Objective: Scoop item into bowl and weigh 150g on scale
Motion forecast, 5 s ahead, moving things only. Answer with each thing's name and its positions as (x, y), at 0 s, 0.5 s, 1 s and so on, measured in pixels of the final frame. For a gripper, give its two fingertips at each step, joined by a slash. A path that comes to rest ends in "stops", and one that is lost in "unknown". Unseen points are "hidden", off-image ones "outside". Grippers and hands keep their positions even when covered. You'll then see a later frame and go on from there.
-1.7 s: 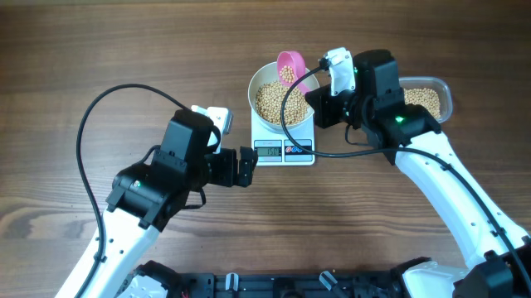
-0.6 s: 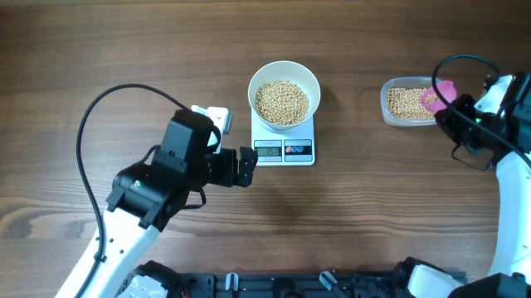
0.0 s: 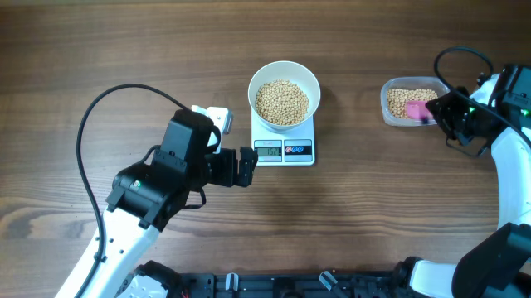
robot's right gripper: (428, 104)/(435, 115) (431, 78)/(455, 107) (405, 147)/(441, 169) (406, 134)/(436, 164) (420, 107)/(454, 133) (426, 98)/(457, 125) (434, 92)/(454, 129) (426, 110)/(437, 139) (405, 126)/(427, 163) (413, 99)/(444, 124) (412, 102)/(469, 99)

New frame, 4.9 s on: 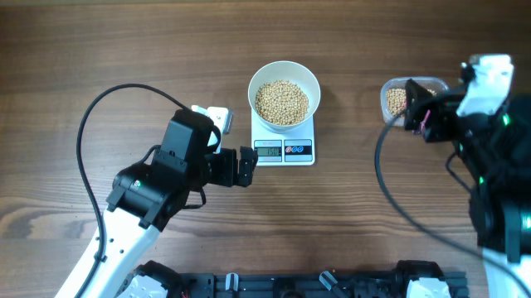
robot's left gripper: (215, 150)/(256, 157) (215, 150)/(256, 157) (215, 150)/(256, 157) (215, 150)/(256, 157) (215, 150)/(256, 157) (215, 150)/(256, 157) (215, 150)/(256, 158) (214, 153)/(255, 161) (178, 149)/(219, 152) (136, 154)/(178, 151) (137, 159)/(180, 156)
robot's right gripper: (409, 85)/(465, 81) (389, 152)/(442, 143) (366, 157)/(414, 143) (393, 150)/(441, 151) stops

